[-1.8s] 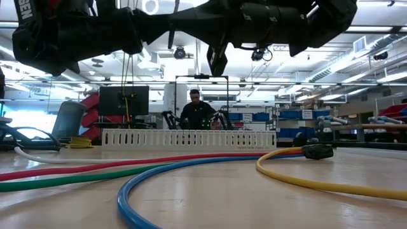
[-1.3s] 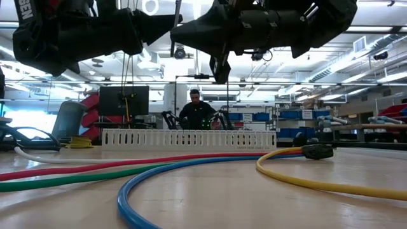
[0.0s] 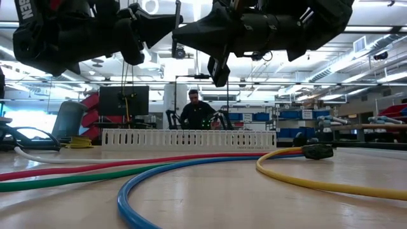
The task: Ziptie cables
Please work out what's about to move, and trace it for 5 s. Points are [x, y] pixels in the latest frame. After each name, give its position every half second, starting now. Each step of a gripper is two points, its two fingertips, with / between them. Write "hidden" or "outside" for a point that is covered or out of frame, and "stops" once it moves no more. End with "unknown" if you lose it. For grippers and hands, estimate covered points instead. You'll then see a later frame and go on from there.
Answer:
black zip tie: [176, 29] [176, 30] [177, 33] [177, 34] [176, 33] [177, 28] [177, 30] [177, 34] [176, 36] [175, 38] [174, 42]
robot's left gripper: [182, 18]/[182, 18] [182, 18]/[182, 18] [183, 23]/[183, 23] [184, 24]/[184, 24] [184, 24]/[184, 24] [184, 24]/[184, 24] [184, 24]/[184, 24] [184, 23]/[184, 23] [184, 25]/[184, 25] [184, 31]/[184, 31] [185, 35]/[185, 35]
robot's right gripper: [174, 36]/[174, 36] [175, 38]/[175, 38] [175, 39]/[175, 39] [174, 38]/[174, 38] [173, 35]/[173, 35] [174, 34]/[174, 34] [175, 35]/[175, 35] [175, 41]/[175, 41] [174, 39]/[174, 39] [174, 38]/[174, 38] [174, 23]/[174, 23]

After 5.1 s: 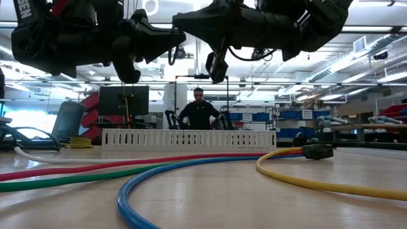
black zip tie: [174, 43] [170, 51] [174, 55] [175, 56] [173, 46] [179, 61] [184, 73] [177, 91] [171, 99] [175, 95] [188, 98]
robot's left gripper: [185, 35]/[185, 35] [185, 35]/[185, 35] [184, 34]/[184, 34] [183, 34]/[183, 34] [183, 26]/[183, 26] [184, 36]/[184, 36] [182, 59]/[182, 59] [181, 75]/[181, 75] [180, 83]/[180, 83] [181, 80]/[181, 80] [194, 78]/[194, 78]
robot's right gripper: [174, 22]/[174, 22] [173, 21]/[173, 25] [173, 28]/[173, 28] [173, 27]/[173, 27] [173, 16]/[173, 21] [183, 53]/[182, 63] [195, 85]/[194, 90] [183, 67]/[182, 74] [241, 97]/[241, 98] [319, 99]/[319, 100] [337, 145]/[334, 146]

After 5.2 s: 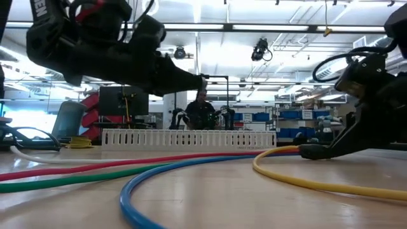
black zip tie: [200, 103] [201, 104] [201, 105] [200, 107] [200, 108] [200, 108] [201, 106] [202, 104] [200, 101] [191, 100] [194, 101]
taped bundle of coloured cables: [193, 169] [191, 171] [190, 172] [191, 172] [190, 172] [192, 169] [225, 133] [256, 101] [245, 108] [223, 133] [224, 157]
robot's right gripper: [332, 153]/[327, 154] [316, 155]/[313, 156] [323, 156]/[319, 158] [332, 164]/[325, 164] [300, 151]/[297, 150] [292, 146]/[292, 146] [304, 70]/[305, 71] [306, 17]/[307, 17] [305, 46]/[305, 47] [283, 144]/[283, 145] [289, 119]/[285, 127]

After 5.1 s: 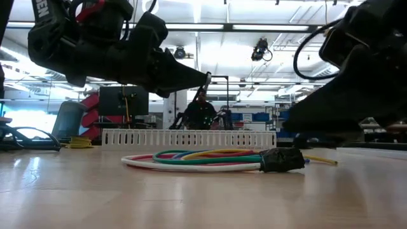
black zip tie: [195, 101] [206, 100] [202, 95] [194, 84] [172, 78] [162, 81] [165, 86] [179, 87] [200, 85] [220, 85] [222, 83]
robot's left gripper: [210, 80]/[210, 80] [208, 77]/[208, 77] [204, 71]/[204, 71] [201, 45]/[201, 45] [171, 48]/[171, 48] [167, 49]/[167, 49] [167, 57]/[167, 57] [169, 61]/[169, 61] [214, 58]/[214, 58] [220, 56]/[220, 56] [221, 53]/[221, 53]
robot's right gripper: [289, 116]/[285, 124] [297, 124]/[294, 125] [281, 120]/[276, 123] [288, 159]/[280, 157] [315, 144]/[305, 148] [320, 136]/[311, 138] [309, 180]/[302, 180] [312, 113]/[304, 118] [245, 69]/[244, 76] [237, 63]/[236, 70] [233, 70]/[232, 71]

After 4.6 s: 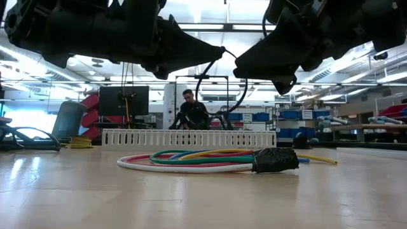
black zip tie: [221, 83] [223, 83] [261, 92] [300, 69] [315, 68] [333, 58] [335, 58] [347, 67] [337, 107] [306, 120] [273, 115]
taped bundle of coloured cables: [219, 161] [219, 161] [219, 161] [219, 161] [219, 161] [219, 161] [220, 161] [220, 161] [234, 153] [243, 147] [246, 147]
robot's left gripper: [221, 54]/[221, 54] [221, 53]/[221, 53] [213, 71]/[213, 69] [162, 136]/[158, 134] [186, 122]/[172, 112] [213, 111]/[204, 107] [221, 167]/[214, 172] [218, 193]/[217, 195] [260, 157]/[260, 157] [274, 139]/[274, 139] [281, 130]/[283, 128]
robot's right gripper: [236, 65]/[235, 71] [233, 71]/[233, 72] [251, 82]/[251, 82] [291, 49]/[291, 49] [300, 48]/[300, 48] [322, 31]/[322, 31] [320, 29]/[320, 29] [329, 28]/[329, 28] [327, 72]/[327, 72] [260, 85]/[260, 85] [252, 89]/[252, 89]

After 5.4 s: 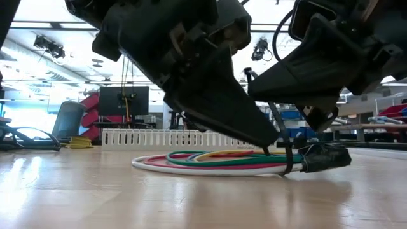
black zip tie: [270, 121] [270, 120] [270, 120] [266, 122] [263, 123] [259, 115] [256, 111] [254, 113] [252, 113] stops
taped bundle of coloured cables: [245, 161] [243, 161] [243, 161] [242, 161] [242, 160] [239, 156] [235, 155] [231, 158] stops
robot's left gripper: [270, 143]/[272, 138] [252, 144]/[250, 139] [214, 70]/[211, 57] [219, 79]/[220, 67] [222, 89]/[222, 80] [227, 78]/[226, 68] [235, 65]/[235, 58] [238, 55]/[238, 54] [236, 60]/[236, 59] [237, 57]/[237, 57] [236, 60]/[236, 60]
robot's right gripper: [250, 92]/[250, 92] [252, 93]/[252, 93] [253, 92]/[253, 92] [241, 95]/[241, 95] [240, 95]/[240, 95] [240, 92]/[240, 92] [232, 89]/[232, 89] [232, 94]/[232, 94] [227, 93]/[227, 93] [226, 89]/[226, 89] [228, 87]/[228, 90]

